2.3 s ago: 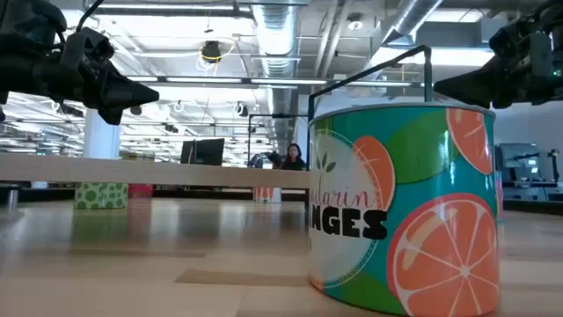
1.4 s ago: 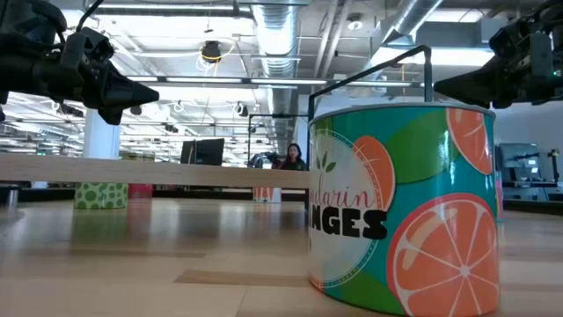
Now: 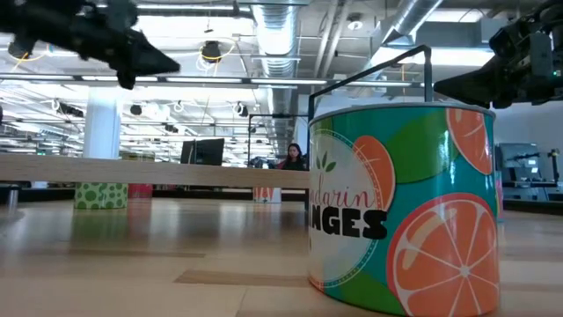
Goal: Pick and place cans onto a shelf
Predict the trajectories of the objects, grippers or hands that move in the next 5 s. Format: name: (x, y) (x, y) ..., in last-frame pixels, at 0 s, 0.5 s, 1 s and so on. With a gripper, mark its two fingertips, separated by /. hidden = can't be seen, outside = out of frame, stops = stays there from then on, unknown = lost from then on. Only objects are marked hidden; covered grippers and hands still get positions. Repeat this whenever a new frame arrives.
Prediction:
corn can: (137, 176) (137, 176) (137, 176) (137, 176) (137, 176) (151, 142) (146, 99) (108, 82) (69, 85) (50, 95) (48, 97)
robot's left gripper: (180, 70)/(180, 70) (165, 108)/(165, 108) (150, 135)/(151, 135) (145, 150)/(147, 152) (142, 158)/(143, 159) (150, 124)/(150, 124) (139, 51)/(139, 51) (94, 49)/(94, 49) (49, 19)/(49, 19) (39, 43)/(39, 43) (37, 39)/(37, 39)

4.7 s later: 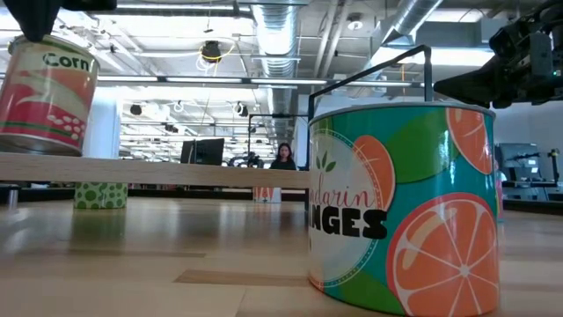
corn can: (47, 97) (49, 97) (48, 105) (37, 103) (35, 102) (35, 102) (35, 102) (31, 101) (20, 97) (4, 92) (1, 92)
robot's left gripper: (35, 41)/(35, 41) (38, 39)/(38, 39) (26, 55)/(26, 55) (8, 49)/(8, 49) (26, 34)/(9, 24) (151, 23)/(146, 19) (152, 97)/(152, 97) (126, 138)/(125, 138) (135, 149)/(137, 151) (137, 130)/(138, 129) (111, 70)/(103, 63)

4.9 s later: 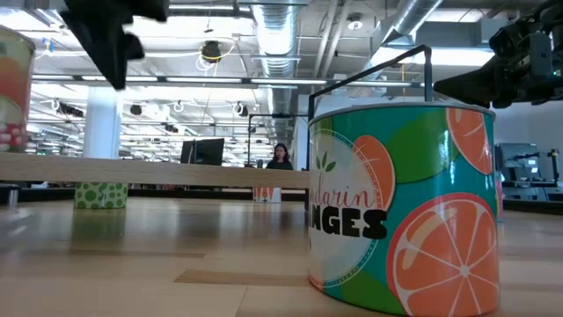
corn can: (1, 92) (0, 92) (1, 92) (11, 95) (20, 100) stops
green dotted can: (100, 186) (100, 186) (100, 186) (100, 186) (100, 186) (100, 186) (100, 186) (100, 186) (62, 185) stops
robot's left gripper: (121, 90)/(113, 82) (17, 35)/(17, 35) (3, 48)/(3, 48) (40, 62)/(40, 62) (67, 43)/(67, 43) (118, 59)/(118, 59) (124, 120)/(124, 119) (127, 154)/(125, 154) (123, 175)/(121, 176) (116, 147)/(115, 147) (92, 145)/(77, 139)

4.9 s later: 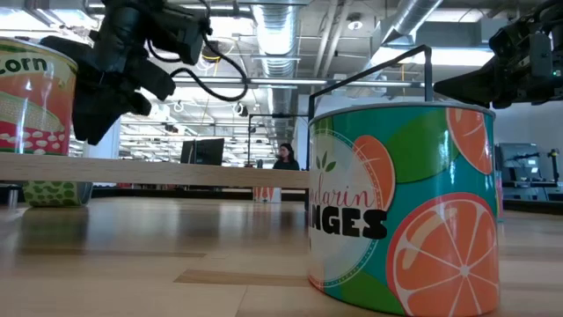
green dotted can: (58, 185) (61, 185) (56, 185) (50, 185) (28, 180) (39, 184) (39, 184) (48, 176) (70, 154) (101, 131) (165, 99)
robot's left gripper: (91, 143)/(81, 140) (90, 156)/(64, 148) (94, 165)/(70, 159) (82, 174)/(65, 170) (55, 161)/(55, 161) (84, 119)/(84, 119) (79, 144)/(59, 139) (59, 171)/(35, 161) (34, 164)/(29, 162) (114, 103)/(114, 103) (161, 78)/(160, 78)

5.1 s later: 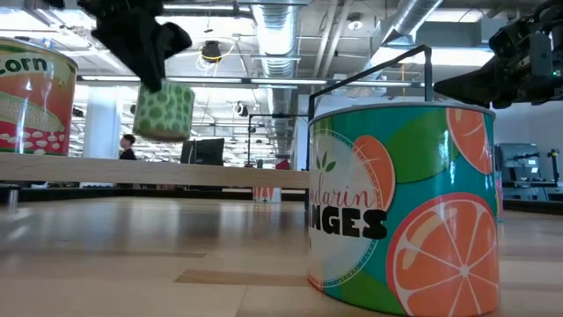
green dotted can: (164, 111) (143, 125) (135, 129) (137, 132) (138, 136) stops
robot's left gripper: (160, 92)/(159, 92) (141, 103)/(140, 103) (131, 107)/(128, 106) (127, 105)/(123, 104) (133, 113)/(126, 111) (160, 90)/(144, 84) (225, 24)/(224, 24) (228, 54)/(228, 54) (212, 75)/(212, 75) stops
robot's right gripper: (435, 87)/(433, 88) (435, 87)/(433, 88) (435, 87)/(433, 88) (435, 87)/(433, 88) (434, 87)/(433, 88) (435, 87)/(433, 88) (435, 87)/(433, 88) (434, 87)/(433, 88) (435, 73)/(433, 75) (422, 117)/(423, 118) (401, 141)/(409, 140)

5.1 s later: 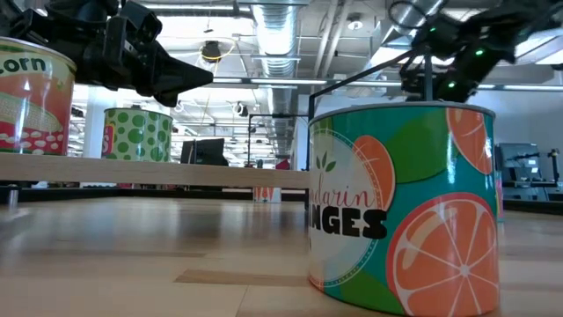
peach can: hidden hidden hidden (327, 45) (280, 34) (232, 80) (228, 114) (227, 118) (227, 122) (227, 126) (227, 127)
robot's right gripper: (397, 146)/(405, 146) (392, 159)/(392, 159) (358, 109)/(358, 110) (332, 10)/(332, 10) outside (240, 44)/(240, 44) (232, 62)/(232, 62) (227, 67)/(227, 67) (228, 85)/(228, 86) (212, 63)/(213, 68) outside

